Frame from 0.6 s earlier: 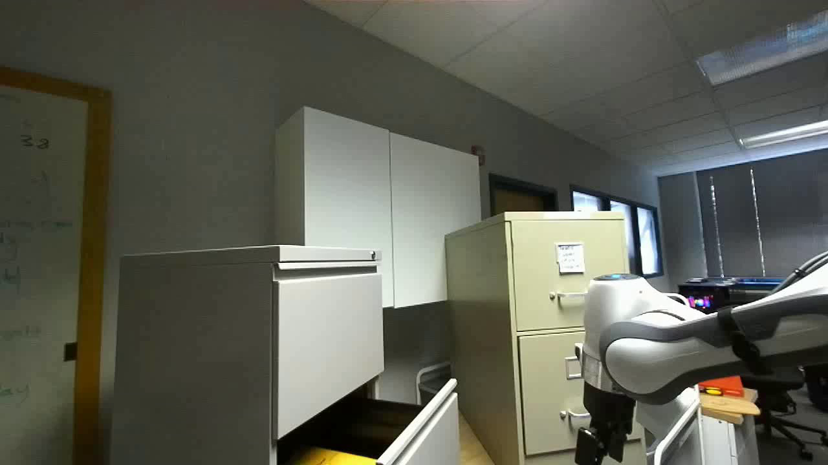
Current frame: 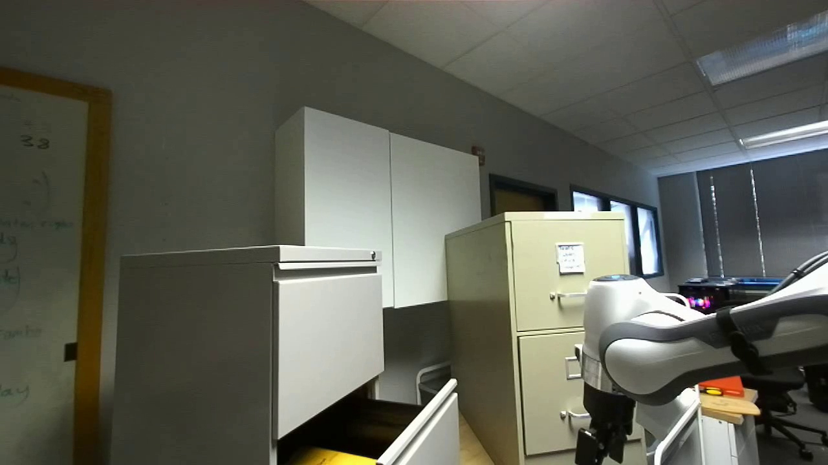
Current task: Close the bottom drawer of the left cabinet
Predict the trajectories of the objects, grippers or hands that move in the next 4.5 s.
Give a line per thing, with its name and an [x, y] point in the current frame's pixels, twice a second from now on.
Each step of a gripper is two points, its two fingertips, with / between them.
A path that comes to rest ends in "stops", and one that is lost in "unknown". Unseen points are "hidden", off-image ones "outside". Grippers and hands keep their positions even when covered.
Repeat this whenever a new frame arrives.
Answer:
light gray cabinet drawer: [401, 435] [401, 435] [401, 435] [400, 435] [396, 435] [391, 435] [377, 435] [365, 435] [352, 436] [342, 437]
gripper: [617, 459]/outside [603, 447]/outside [550, 429]/[526, 448] [494, 437]/[484, 443] [448, 428]/[448, 428] [432, 426]/[432, 426] [413, 423]/[413, 423] [395, 420]/[395, 420] [373, 404]/[373, 404] [362, 403]/[362, 403]

